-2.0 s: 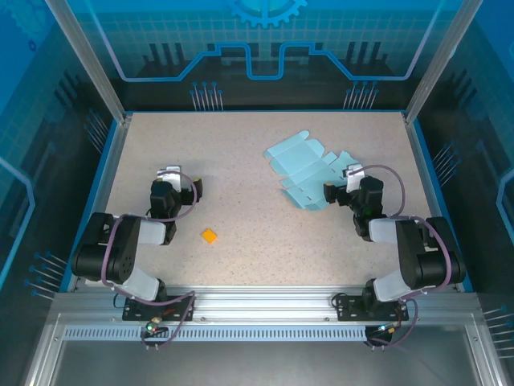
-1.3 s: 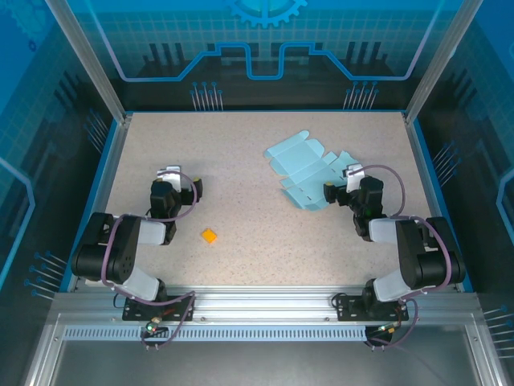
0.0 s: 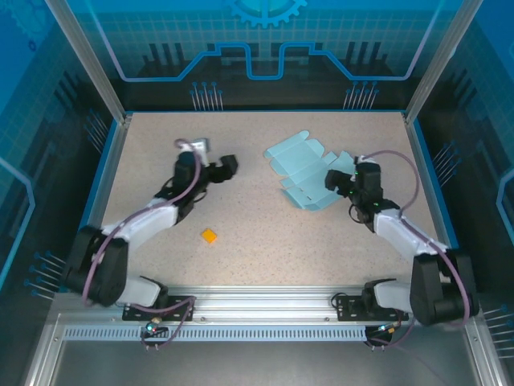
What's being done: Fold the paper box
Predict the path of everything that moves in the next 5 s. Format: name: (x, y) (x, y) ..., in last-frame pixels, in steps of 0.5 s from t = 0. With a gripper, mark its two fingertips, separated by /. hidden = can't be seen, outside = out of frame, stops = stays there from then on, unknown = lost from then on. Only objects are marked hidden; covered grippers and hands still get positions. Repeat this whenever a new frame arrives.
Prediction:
light blue paper box: (310, 170) (310, 170) (310, 170) (315, 173) (316, 175) (303, 169) (291, 163) (282, 157) (274, 152) (263, 153) (255, 160)
robot's left gripper: (209, 161)/(232, 158) (264, 193)/(282, 191) (279, 195)/(288, 192) (284, 194)/(287, 193) (283, 194)/(283, 194) (269, 187)/(269, 187) (264, 185)/(265, 185) (264, 188)/(265, 188) (245, 189)/(255, 181) (223, 138)/(247, 145) (226, 112)/(246, 135)
robot's right gripper: (333, 174)/(358, 181) (324, 184)/(347, 190) (331, 188)/(353, 196) (334, 195)/(346, 203) (330, 192)/(343, 200) (324, 186)/(338, 195) (308, 193)/(319, 203) (311, 188)/(313, 190) (313, 169)/(314, 169) (294, 153)/(294, 153) (292, 155)/(292, 154)

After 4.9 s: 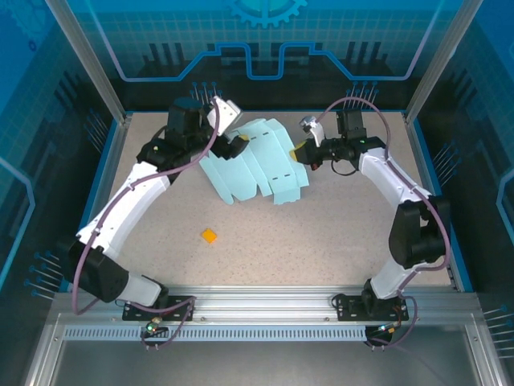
light blue paper box: (255, 161) (256, 157) (256, 161) (258, 164) (260, 166) (262, 166) (263, 170) (261, 175) (262, 175) (268, 178) (275, 182)
robot's left gripper: (223, 116)/(244, 137) (244, 118)/(253, 138) (250, 125)/(251, 130) (250, 129)/(250, 130) (246, 137)/(246, 138) (247, 136)/(247, 137) (246, 136)/(247, 137) (243, 138)/(243, 138) (242, 138)/(243, 138) (242, 135)/(247, 137) (227, 161)/(239, 163)
robot's right gripper: (291, 154)/(291, 153) (295, 146)/(296, 146) (294, 145)/(294, 145) (294, 140)/(296, 133) (296, 138)/(298, 122) (290, 140)/(290, 133) (289, 140)/(290, 138) (282, 141)/(283, 140) (282, 141)/(283, 140) (289, 147)/(290, 147) (295, 155)/(295, 155)

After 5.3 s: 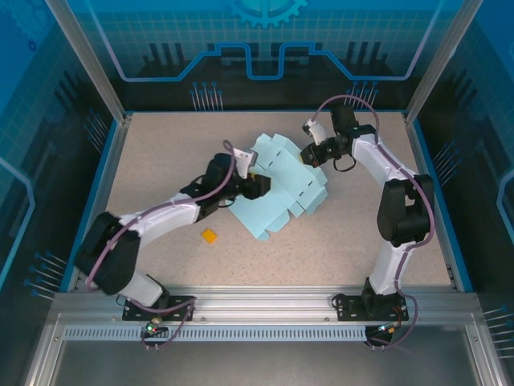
robot's left gripper: (257, 176)/(270, 180) (278, 188)/(284, 189) (280, 193)/(283, 194) (283, 191)/(285, 191) (283, 189)/(285, 189) (279, 189)/(282, 189) (253, 182)/(260, 181) (242, 171)/(250, 168) (248, 156)/(256, 153) (258, 161)/(265, 158) (265, 162)/(272, 159)
robot's right gripper: (300, 159)/(301, 159) (305, 162)/(306, 161) (306, 163)/(306, 163) (301, 165)/(301, 165) (292, 168)/(293, 168) (291, 168)/(292, 167) (291, 168)/(291, 168) (285, 164)/(286, 163) stops

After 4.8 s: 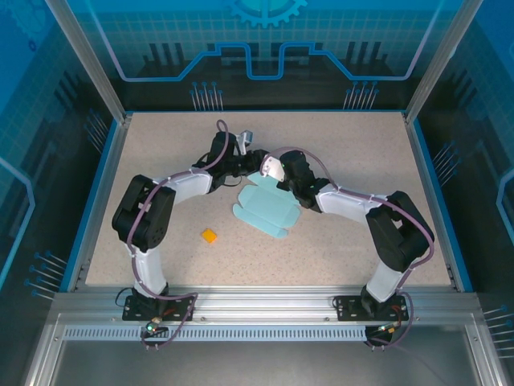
robot's left gripper: (265, 163)/(272, 160) (253, 169)/(262, 166) (248, 175)/(259, 177) (248, 173)/(260, 176) (254, 176)/(265, 179) (261, 176)/(269, 178) (268, 179)/(277, 182) (266, 180)/(276, 183) (249, 173)/(260, 174) (220, 165)/(232, 164) (216, 165)/(228, 161)

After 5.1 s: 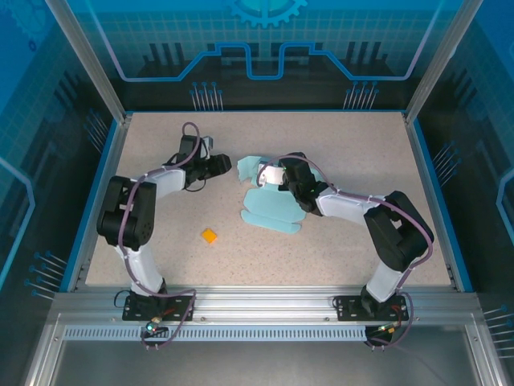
light blue paper box: (278, 191) (279, 192) (282, 194) (283, 197) (283, 199) (283, 199) (283, 200) (283, 202) stops
robot's left gripper: (217, 168)/(228, 164) (234, 169)/(243, 167) (243, 176)/(252, 176) (250, 176)/(257, 179) (254, 179)/(259, 182) (257, 176)/(262, 180) (257, 183)/(262, 187) (255, 186)/(261, 191) (255, 188)/(261, 193) (255, 187)/(262, 192) (258, 187)/(266, 192)
robot's right gripper: (281, 163)/(281, 162) (281, 163)/(281, 162) (283, 164)/(283, 164) (283, 166)/(283, 165) (283, 167)/(283, 166) (283, 167)/(283, 166) (283, 170)/(283, 169) (281, 173)/(281, 173) (281, 177)/(281, 176) stops

